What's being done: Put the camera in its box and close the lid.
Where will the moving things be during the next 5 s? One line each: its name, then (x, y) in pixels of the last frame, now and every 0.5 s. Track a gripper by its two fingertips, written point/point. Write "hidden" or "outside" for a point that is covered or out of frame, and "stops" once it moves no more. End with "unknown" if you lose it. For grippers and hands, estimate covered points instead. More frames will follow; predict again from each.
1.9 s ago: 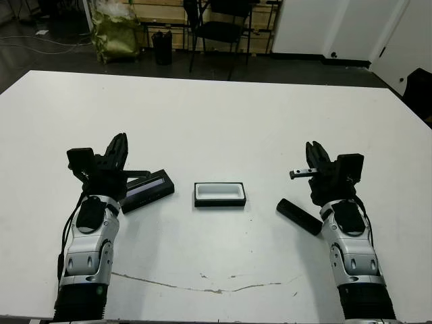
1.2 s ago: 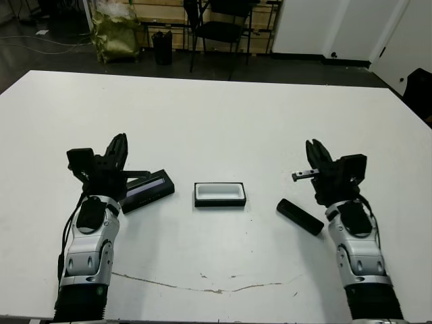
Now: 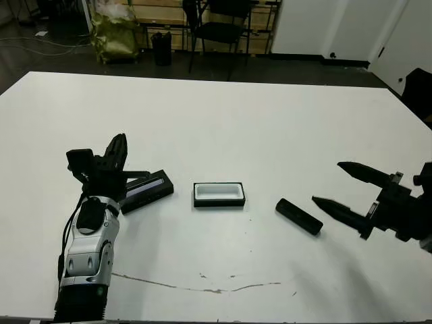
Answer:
black pocket camera: (299, 217) (299, 217) (299, 217) (299, 217) (299, 217) (299, 217) (299, 217) (299, 217) (299, 217) (299, 215) (295, 206)
right gripper: (312, 198)/(337, 163) (302, 217)/(324, 180) (297, 226)/(319, 192) (297, 229)/(318, 197) (295, 229)/(317, 201) (293, 232)/(315, 203) (292, 232)/(311, 207) (293, 232)/(307, 210) (293, 231)/(304, 214) (296, 225)/(302, 212) (293, 216)/(299, 203)

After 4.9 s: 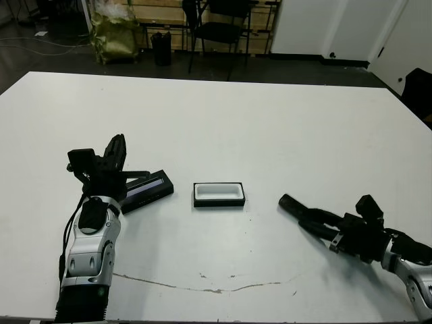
black pocket camera: (301, 213) (273, 180) (245, 146) (238, 159) (232, 171) (227, 178) (223, 183) (220, 186) (220, 188) stops
right gripper: (298, 222)/(304, 210) (272, 190)/(276, 175) (246, 158)/(247, 141) (241, 169)/(241, 152) (236, 181)/(234, 164) (232, 187)/(230, 170) (228, 191)/(225, 175) (226, 195)/(223, 178) (226, 196)/(223, 179) (225, 197)/(223, 180) (223, 198)/(220, 180)

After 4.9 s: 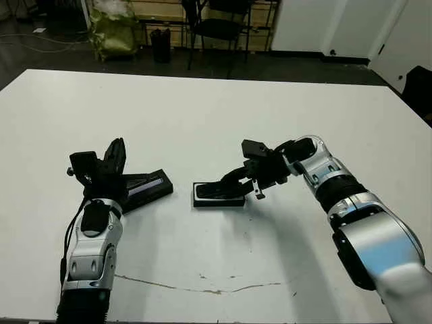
left gripper: (118, 138)/(122, 138) (118, 139)/(122, 138) (119, 140)/(123, 139) (119, 140)/(123, 139) (119, 140)/(123, 139) (119, 140)/(123, 139) (119, 140)/(123, 139) (119, 140)/(123, 139) (119, 140)/(123, 139) (118, 139)/(122, 138) (109, 130)/(114, 130)
right gripper: (223, 197)/(221, 181) (222, 202)/(217, 175) (220, 207)/(213, 169) (222, 168)/(228, 133) (226, 144)/(236, 125) (230, 151)/(232, 146) (231, 166)/(233, 161) (232, 181)/(234, 175) (239, 185)/(241, 178) (267, 146)/(270, 141) (295, 128)/(300, 124)

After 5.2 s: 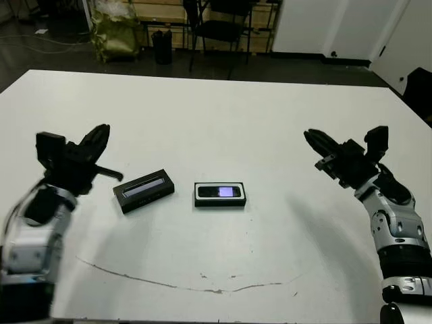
black box lid: (144, 191) (144, 191) (144, 191) (144, 191) (144, 191) (144, 191) (144, 191) (144, 191) (144, 191) (144, 183) (146, 162)
left gripper: (105, 124)/(109, 126) (111, 127)/(123, 154) (128, 134)/(135, 178) (126, 154)/(136, 192) (129, 165)/(139, 201) (130, 171)/(142, 207) (131, 177)/(145, 211) (131, 178)/(145, 209) (132, 178)/(146, 207) (133, 173)/(146, 199) (133, 159)/(143, 181)
right gripper: (304, 132)/(309, 130) (307, 140)/(312, 137) (309, 142)/(314, 139) (312, 136)/(317, 134) (311, 137)/(316, 135) (309, 140)/(315, 138) stops

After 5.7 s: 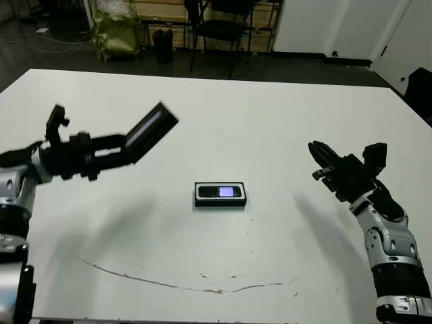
black box lid: (148, 133) (180, 128) (200, 136) (213, 141) (220, 167) (225, 180) (223, 183) (221, 184) (222, 186) (222, 188) (221, 190)
left gripper: (132, 138)/(140, 156) (158, 124)/(163, 148) (179, 128)/(184, 151) (191, 135)/(200, 157) (200, 159)/(208, 180) (206, 167)/(211, 191) (206, 169)/(210, 193) (204, 169)/(208, 194) (205, 171)/(208, 196) (205, 173)/(206, 199) (203, 174)/(205, 201)
right gripper: (308, 143)/(313, 141) (306, 144)/(311, 142) (303, 153)/(308, 151) (302, 153)/(307, 151) (302, 151)/(306, 149) stops

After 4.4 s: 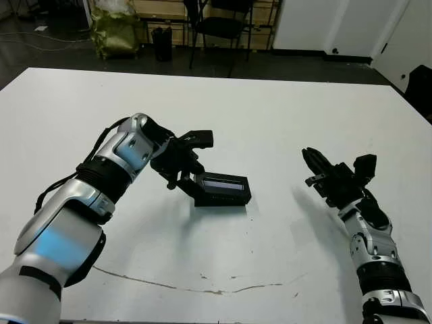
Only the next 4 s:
left gripper: (205, 173)/(207, 198) (205, 173)/(206, 200) (198, 178)/(200, 204) (189, 177)/(191, 208) (176, 164)/(182, 200) (140, 127)/(162, 134) (119, 130)/(132, 130) (122, 148)/(126, 148) (119, 149)/(123, 148)
right gripper: (302, 149)/(308, 147) (302, 149)/(308, 147) (303, 148)/(308, 146) (304, 148)/(309, 146) (304, 147)/(309, 146) (295, 141)/(300, 139) (291, 150)/(296, 149) (291, 162)/(298, 161) (301, 157)/(308, 157)

